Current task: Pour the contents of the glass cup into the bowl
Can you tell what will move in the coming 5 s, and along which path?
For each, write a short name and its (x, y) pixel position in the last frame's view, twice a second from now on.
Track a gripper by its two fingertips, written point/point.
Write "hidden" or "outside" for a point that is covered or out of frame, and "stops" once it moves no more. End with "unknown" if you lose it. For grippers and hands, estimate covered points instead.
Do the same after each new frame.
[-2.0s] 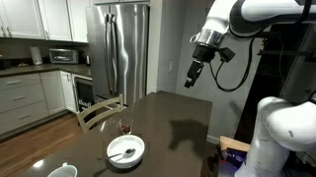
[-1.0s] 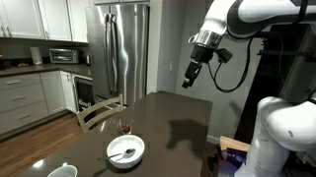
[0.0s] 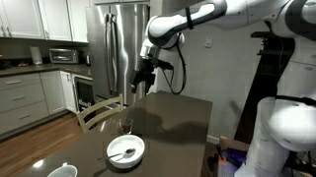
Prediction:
gripper: (146, 93)/(134, 93) (135, 99)/(121, 99) (134, 101)/(119, 101) (137, 106)/(121, 107) (139, 110)/(124, 110) (138, 113)/(123, 112) (139, 116)/(125, 115) (137, 120)/(123, 118) (133, 124)/(120, 121) (133, 126)/(120, 124) (132, 127)/(119, 124)

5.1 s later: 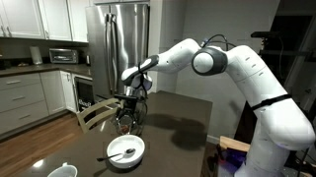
clear glass cup: (125, 126) (124, 126) (123, 126) (123, 126) (122, 126) (121, 126) (120, 125) (120, 121) (119, 117) (119, 116) (122, 118)
gripper: (132, 127)/(119, 125) (131, 129)/(119, 126) (130, 129)/(118, 126) (129, 130)/(118, 126) (128, 131)/(118, 128) (126, 132)/(118, 129) (126, 131)/(118, 129) (124, 125)/(116, 122) (123, 121)/(114, 117) (125, 121)/(116, 117) (128, 123)/(117, 120)

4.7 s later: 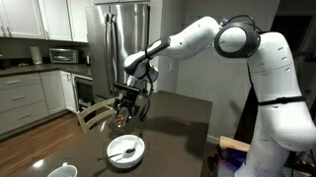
gripper: (127, 123)/(117, 119) (128, 124)/(118, 120) (128, 128)/(117, 124) (128, 125)/(117, 121) (128, 124)/(117, 119) (127, 124)/(116, 119) (128, 122)/(117, 117) (127, 119)/(117, 114) (128, 121)/(116, 116) (127, 121)/(116, 116) (125, 114)/(115, 109)

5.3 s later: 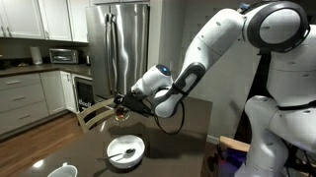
gripper: (125, 112)/(115, 107) (125, 112)/(115, 107) (125, 112)/(115, 107) (125, 112)/(115, 107) (125, 113)/(115, 109) (125, 117)/(114, 114) (125, 114)/(115, 111) (126, 113)/(115, 109) (125, 113)/(115, 109) (124, 112)/(114, 107) (122, 110)/(111, 105)

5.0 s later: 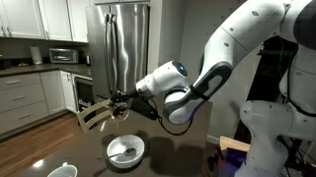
clear glass cup: (119, 112) (116, 109) (117, 105) (118, 105) (119, 105) (125, 110) (129, 123) (128, 122) (123, 118) (120, 114) (120, 109)
gripper: (122, 110)/(111, 105) (118, 107)/(107, 102) (119, 103)/(107, 97) (118, 103)/(106, 97) (121, 103)/(110, 97) (127, 108)/(116, 103) (130, 120)/(118, 116) (130, 120)/(119, 116) (124, 115)/(113, 112) (122, 112)/(111, 108) (122, 105)/(111, 102)

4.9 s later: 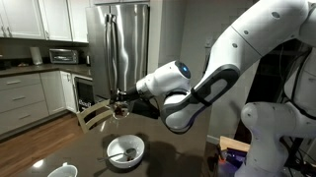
clear glass cup: (120, 109) (120, 107) (119, 107) (117, 105) (114, 106) (115, 109) (117, 111) (118, 110) (119, 111) (120, 115) (120, 118)
gripper: (122, 106)/(111, 103) (122, 104)/(111, 101) (122, 104)/(111, 101) (120, 100)/(108, 97) (117, 101)/(104, 98) (118, 105)/(105, 102) (119, 107)/(106, 105) (120, 105)/(107, 104) (121, 104)/(108, 103) (122, 110)/(110, 109) (123, 114)/(111, 114)

